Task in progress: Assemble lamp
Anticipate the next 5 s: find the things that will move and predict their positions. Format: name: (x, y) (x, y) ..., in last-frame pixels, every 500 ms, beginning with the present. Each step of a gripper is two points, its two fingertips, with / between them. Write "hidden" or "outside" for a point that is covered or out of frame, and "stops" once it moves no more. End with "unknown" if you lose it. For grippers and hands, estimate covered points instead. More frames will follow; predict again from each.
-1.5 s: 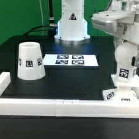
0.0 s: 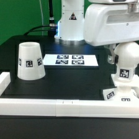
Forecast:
gripper: (116, 62)/(137, 59) (114, 61)/outside (113, 60)/outside (119, 60)/outside (122, 59)/(138, 65) (119, 58)/outside (117, 51)/outside (108, 48)/(138, 49) (99, 47)/(128, 47) (59, 41)/(86, 37) (59, 41)/(86, 38)

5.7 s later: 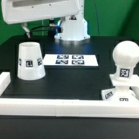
white lamp shade: (31, 61) (31, 61) (31, 61) (32, 61) (32, 60) (50, 54) (70, 42) (85, 28) (108, 14) (127, 28) (127, 50)
gripper: (33, 36)/(57, 33) (31, 43)/(54, 40) (30, 50)/(51, 47) (38, 48)/(43, 47) (40, 48)/(41, 48) (59, 42)/(60, 42) (91, 16)/(93, 15) (92, 14)/(94, 14) outside outside outside

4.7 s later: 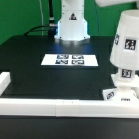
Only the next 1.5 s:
white lamp base: (124, 94) (123, 93) (119, 92) (110, 91)
white lamp shade: (132, 41) (125, 54) (121, 57) (113, 62)
gripper: outside outside (138, 40)/outside (113, 26)/outside

